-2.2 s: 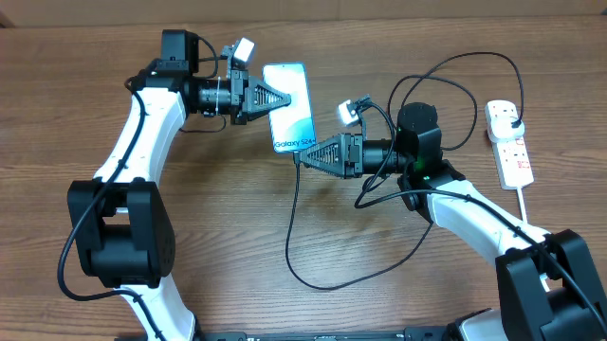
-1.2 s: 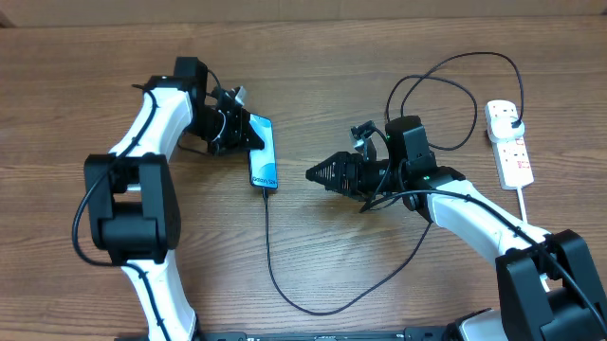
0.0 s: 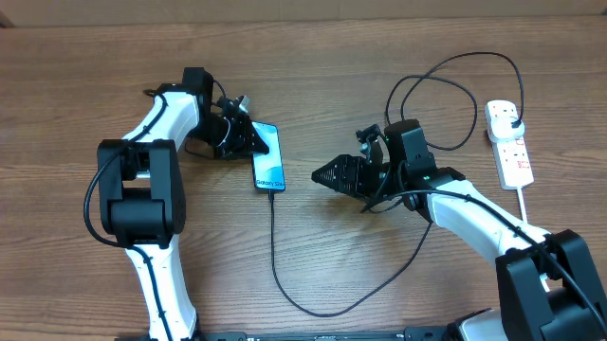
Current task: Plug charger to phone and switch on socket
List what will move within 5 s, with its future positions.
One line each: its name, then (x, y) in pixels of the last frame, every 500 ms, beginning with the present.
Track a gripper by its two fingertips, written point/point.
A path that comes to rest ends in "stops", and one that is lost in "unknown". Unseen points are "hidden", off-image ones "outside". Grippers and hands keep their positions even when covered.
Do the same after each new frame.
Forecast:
robot's left gripper: (264, 152)/(267, 150) (255, 158)/(264, 154) (242, 155)/(258, 149) (222, 128)/(240, 124) (197, 69)/(221, 66) (179, 65)/(230, 60) stops
robot's right gripper: (315, 177)/(336, 185) (316, 178)/(337, 186) (317, 178)/(338, 186) (330, 183)/(357, 191) (370, 149)/(401, 155) (460, 153)/(484, 166) (526, 153)/(528, 155) (553, 131)/(553, 131) (552, 129)/(552, 129) (549, 131)/(549, 131) (544, 140)/(544, 140)

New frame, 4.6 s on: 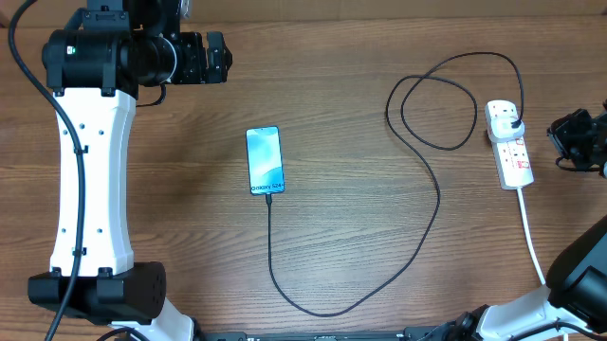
robot's right gripper: (553, 131)/(553, 131) (540, 143)/(540, 143) (530, 146)/(530, 146) (529, 143)/(529, 143) (524, 140)/(524, 140) (526, 137)/(526, 137) (525, 140)/(525, 140) stops

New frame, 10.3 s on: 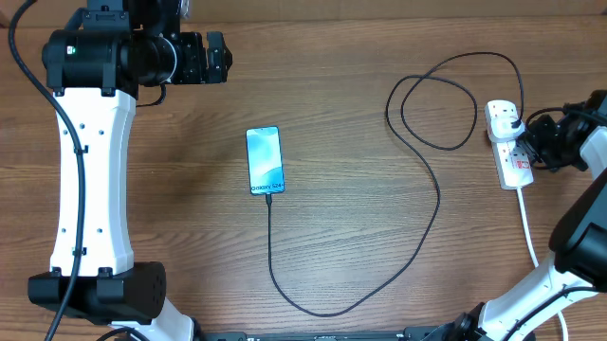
robot's right gripper: (520, 145)/(520, 145) (538, 150)/(538, 150) (546, 134)/(546, 134) (540, 117)/(540, 117) (447, 148)/(449, 148) (414, 166)/(465, 161) (414, 162)/(465, 159) (449, 125)/(506, 123) (462, 165)/(519, 161) (436, 186)/(486, 179) (423, 195)/(470, 188)

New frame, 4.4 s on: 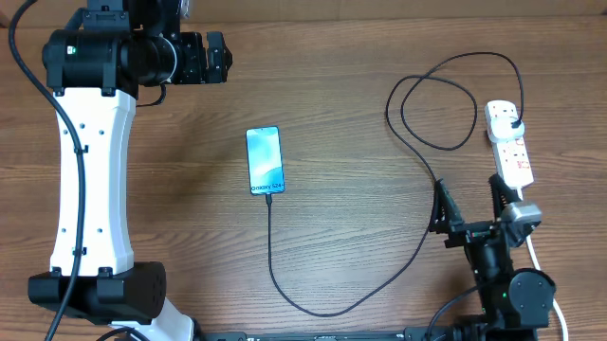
robot's left gripper: (179, 65)/(230, 60) (179, 65)/(230, 60) (179, 65)/(230, 60) (179, 65)/(230, 60) (173, 64)/(226, 60) (140, 87)/(203, 90) (145, 146)/(205, 150) (145, 182)/(201, 182) (151, 190)/(205, 191) (159, 199)/(210, 199) (159, 199)/(210, 199)
robot's right gripper: (439, 183)/(490, 177) (423, 194)/(470, 187) stops

